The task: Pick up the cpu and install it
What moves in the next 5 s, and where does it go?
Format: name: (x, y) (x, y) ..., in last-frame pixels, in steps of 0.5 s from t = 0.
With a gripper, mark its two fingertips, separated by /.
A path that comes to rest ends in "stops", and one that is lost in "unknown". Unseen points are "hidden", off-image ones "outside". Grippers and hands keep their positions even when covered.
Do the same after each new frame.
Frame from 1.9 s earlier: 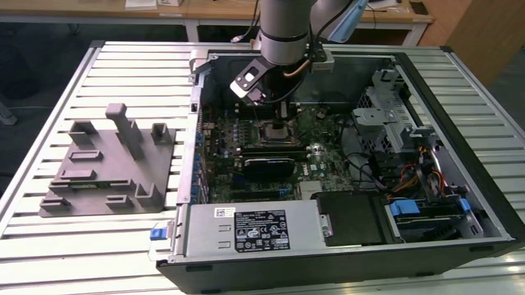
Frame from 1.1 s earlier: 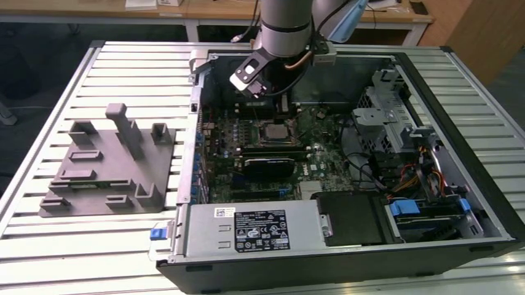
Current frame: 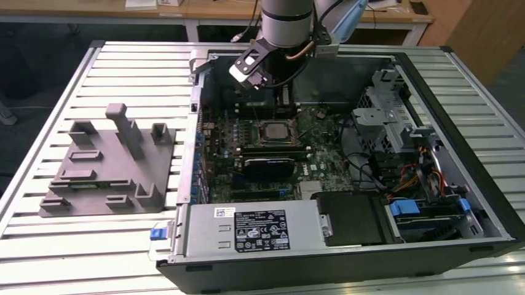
gripper: (280, 122)/(280, 122) (280, 122)/(280, 121) (280, 121)/(280, 121) (280, 120)/(280, 120) (280, 119)/(280, 118) (280, 119)/(280, 118) (281, 119)/(281, 118) (283, 119)/(283, 118) (285, 118)/(285, 118) (288, 118)/(288, 118) (292, 118)/(292, 118)

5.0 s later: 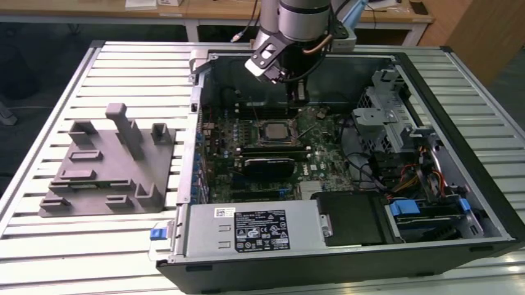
gripper: (292, 118)/(292, 118) (296, 118)/(295, 118) (299, 118)/(299, 118) (303, 118)/(303, 118) (307, 118)/(307, 118) (312, 118)/(312, 117) (316, 118)/(316, 117) (322, 117)/(322, 117) (324, 119)/(324, 118) (323, 121)/(323, 121) (323, 123)/(323, 123)

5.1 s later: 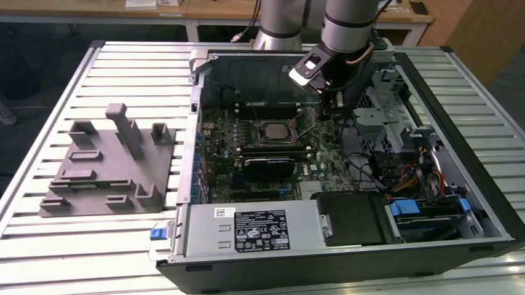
metal CPU socket load plate: (301, 125) (301, 125) (301, 125) (301, 125) (299, 125) (298, 124) (292, 122) (286, 123) (281, 125) (276, 131) (276, 131)
gripper: (323, 123)/(323, 123) (323, 123)/(323, 123) (322, 123)/(322, 123) (318, 123)/(318, 123) (314, 123)/(314, 123) (310, 124)/(310, 123) (306, 124)/(306, 123) (302, 124)/(302, 124) (298, 124)/(298, 124) (293, 124)/(293, 124) (289, 124)/(289, 124)

